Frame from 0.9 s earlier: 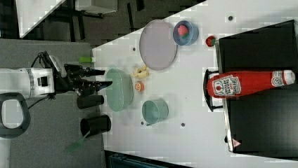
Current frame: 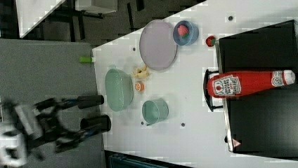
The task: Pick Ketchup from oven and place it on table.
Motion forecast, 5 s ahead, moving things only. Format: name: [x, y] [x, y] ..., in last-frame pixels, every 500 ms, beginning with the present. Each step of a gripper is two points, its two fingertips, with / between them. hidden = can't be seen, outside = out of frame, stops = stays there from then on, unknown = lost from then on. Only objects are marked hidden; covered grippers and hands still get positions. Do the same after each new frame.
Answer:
red plush ketchup bottle: [248, 83] [248, 83] [248, 83] [248, 83] [249, 84] [251, 85] [219, 84] [162, 81] [105, 78] [135, 84] [166, 89]
black two-finger robot gripper: [88, 100]/[100, 129] [161, 84]/[172, 115] [199, 74]/[207, 106] [233, 64]/[237, 99] [233, 67]/[237, 98] [233, 69]/[237, 97] [202, 72]/[207, 94] [148, 74]/[154, 91] [94, 76]/[101, 88] [125, 81]/[131, 92] [157, 86]/[161, 96]

